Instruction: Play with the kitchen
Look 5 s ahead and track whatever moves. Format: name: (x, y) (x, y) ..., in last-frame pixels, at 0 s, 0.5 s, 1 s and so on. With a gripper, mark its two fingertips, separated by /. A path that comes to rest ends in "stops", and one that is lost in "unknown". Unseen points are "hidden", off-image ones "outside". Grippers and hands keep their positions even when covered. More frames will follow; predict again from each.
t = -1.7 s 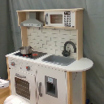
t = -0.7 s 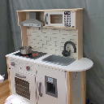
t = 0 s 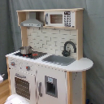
gripper: outside/(4, 74) outside/(5, 72) (2, 63)/(7, 70) (5, 62)/(10, 70) (6, 64)/(11, 72) (9, 63)/(12, 71) (10, 61)/(13, 69) (10, 60)/(13, 69) (11, 60)/(13, 68) (12, 62)/(13, 66) (13, 64)/(13, 65)

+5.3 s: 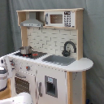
gripper: (12, 60)/(14, 69) (13, 63)/(14, 67) (14, 64)/(14, 64) stops

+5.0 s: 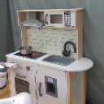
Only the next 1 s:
gripper: (13, 63)/(13, 63) (12, 64)/(15, 64) (10, 64)/(16, 65)

